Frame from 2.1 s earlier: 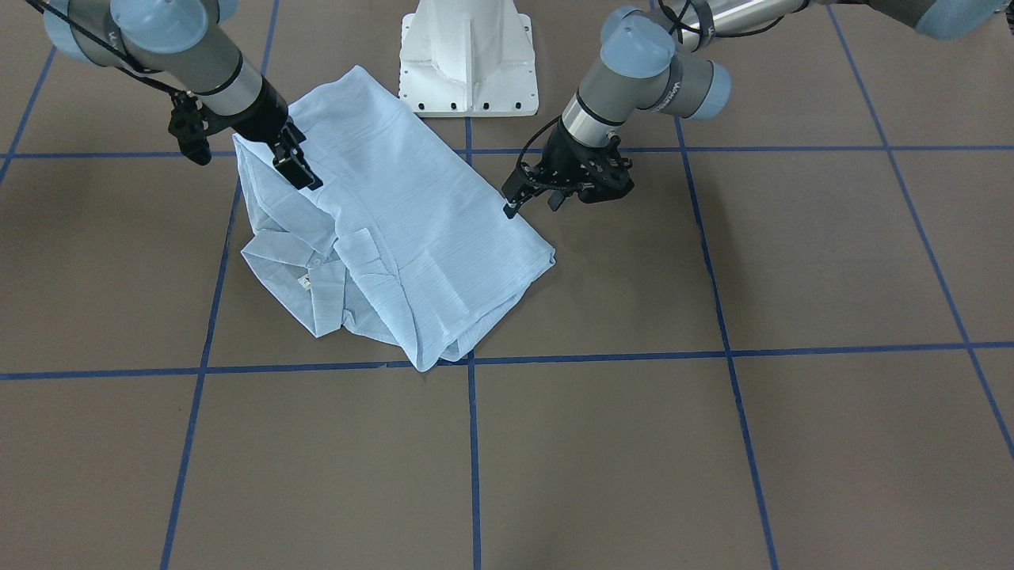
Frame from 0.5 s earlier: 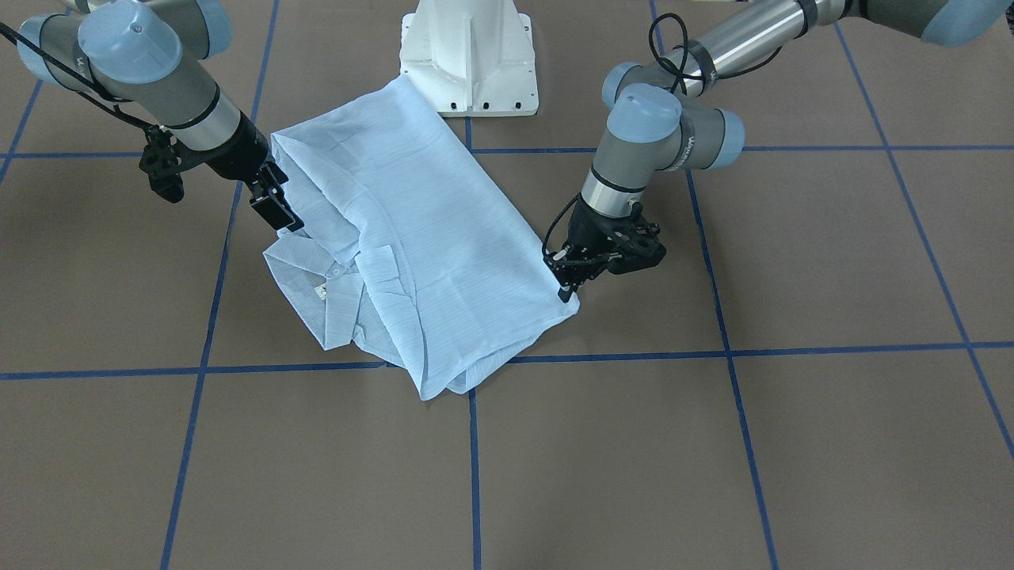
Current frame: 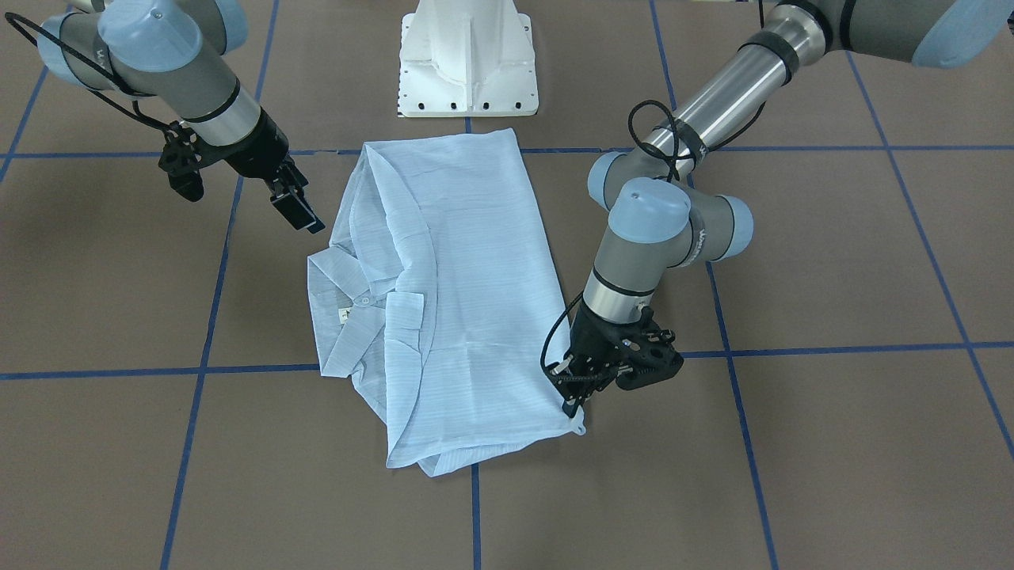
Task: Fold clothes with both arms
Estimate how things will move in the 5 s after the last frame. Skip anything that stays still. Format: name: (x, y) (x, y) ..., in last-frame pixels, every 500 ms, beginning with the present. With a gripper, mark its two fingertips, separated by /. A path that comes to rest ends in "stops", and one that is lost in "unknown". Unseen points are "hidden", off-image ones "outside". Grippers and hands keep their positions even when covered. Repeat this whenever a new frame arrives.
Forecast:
light blue shirt: (450, 304) (458, 316) (465, 327) stops
robot's left gripper: (571, 403)/(571, 403) (568, 452)/(566, 452) (601, 389)/(556, 393) (640, 339)/(591, 338) (661, 328)/(614, 327) (663, 328)/(616, 327) (664, 327)/(617, 327) (664, 326)/(616, 324) (663, 320)/(615, 318) (672, 297)/(624, 294) (678, 290)/(630, 286)
robot's right gripper: (319, 230)/(303, 189) (368, 239)/(349, 204) (414, 214)/(383, 188) (432, 182)/(383, 179) (428, 180)/(378, 190) (433, 187)/(385, 198) (424, 198)/(376, 209) (377, 201)/(326, 209) (335, 179)/(281, 186) (382, 197)/(329, 205) (409, 236)/(357, 243)

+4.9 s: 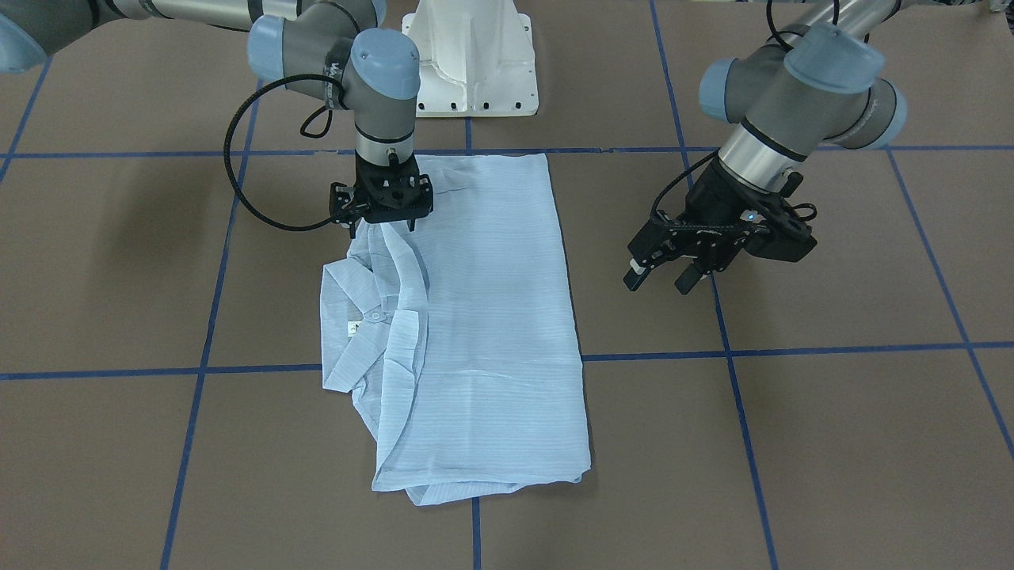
robot's left gripper: (677, 291)/(630, 286) (677, 288)/(630, 284) (677, 286)/(630, 281) (677, 279)/(629, 273) (677, 274)/(629, 269) (678, 273)/(629, 268) (678, 273)/(630, 268) (678, 273)/(630, 267) (678, 269)/(629, 263) (678, 265)/(629, 260) (682, 259)/(634, 253)
robot's right gripper: (408, 230)/(355, 237) (389, 267)/(335, 274) (318, 263)/(259, 271) (342, 235)/(285, 231) (401, 197)/(356, 176) (414, 186)/(391, 155) (416, 185)/(402, 155) (415, 182)/(401, 153) (410, 185)/(396, 157) (407, 180)/(400, 167) (404, 174)/(404, 174)

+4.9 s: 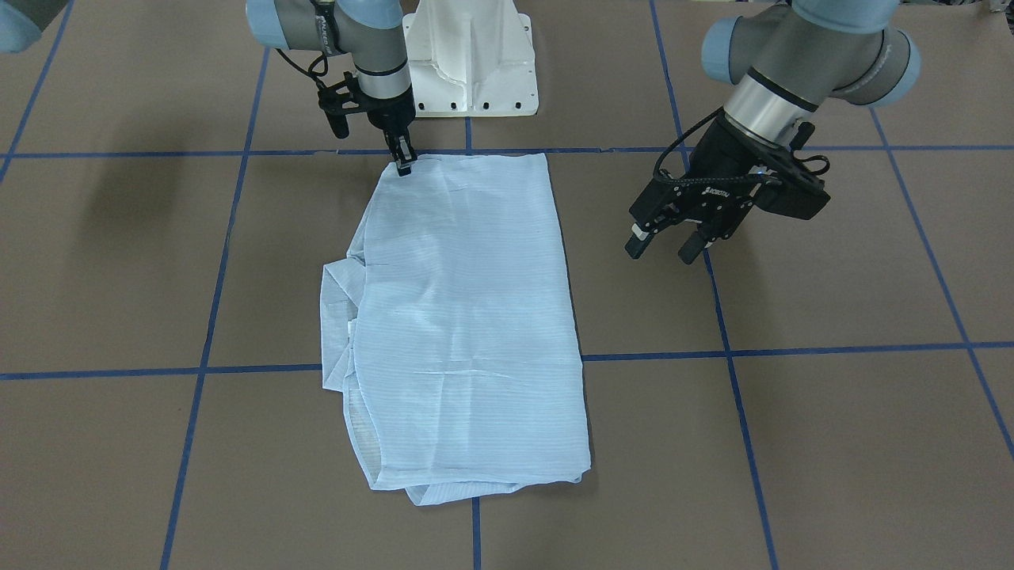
light blue shirt: (464, 332) (464, 332) (464, 331) (464, 331) (464, 330) (464, 329) (464, 328) (463, 327) (463, 325) (460, 309) (455, 278)
robot's left gripper: (681, 260)/(633, 254) (658, 228)/(615, 227) (597, 164)/(557, 165) (568, 143)/(536, 151) (561, 147)/(532, 157) (551, 155)/(523, 165) (545, 160)/(523, 168) (544, 157)/(523, 165) (536, 160)/(529, 163) (525, 137)/(525, 137) (525, 81)/(525, 81)
robot's right gripper: (404, 175)/(404, 174) (405, 169)/(405, 169) (404, 166)/(404, 165) (402, 163)/(402, 163) (402, 163)/(402, 162) (402, 162)/(402, 162) (403, 161)/(403, 161) (402, 158)/(402, 157) (404, 157)/(403, 156) (402, 145)/(402, 145) (390, 107)/(390, 106)

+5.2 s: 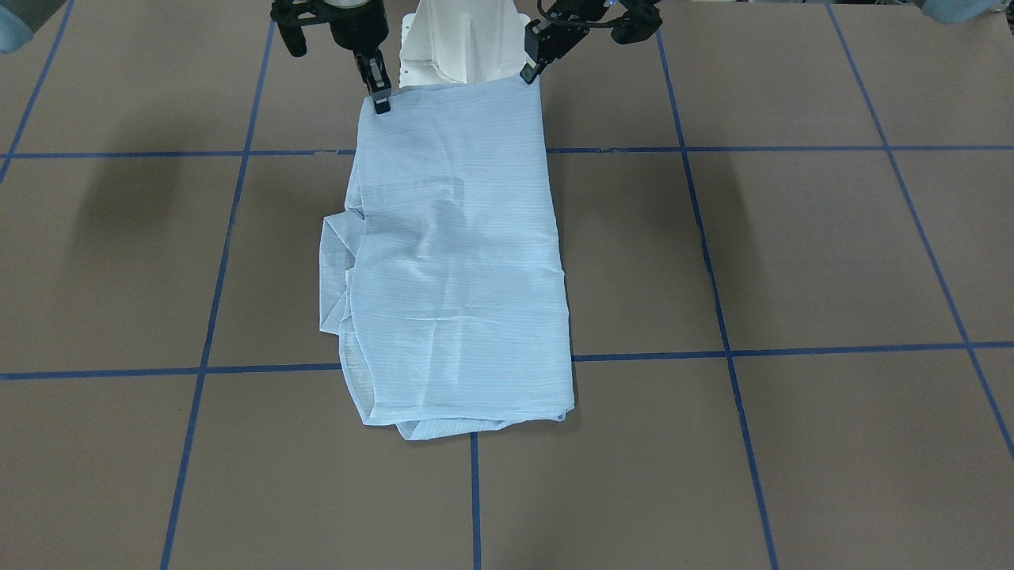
light blue shirt: (453, 266) (453, 292) (453, 318) (454, 333) (454, 346) stops
robot's left gripper: (526, 81)/(526, 81) (525, 169)/(524, 169) (537, 279)/(537, 279) (553, 369)/(552, 370) (561, 402)/(560, 403) (606, 419)/(577, 428) (725, 411)/(692, 410) (914, 371)/(874, 359) outside outside outside
robot's right gripper: (385, 114)/(384, 113) (378, 193)/(378, 192) (389, 309)/(388, 309) (389, 390)/(389, 390) (388, 421)/(384, 414) (348, 456)/(321, 414) (180, 443)/(140, 401) outside outside outside outside

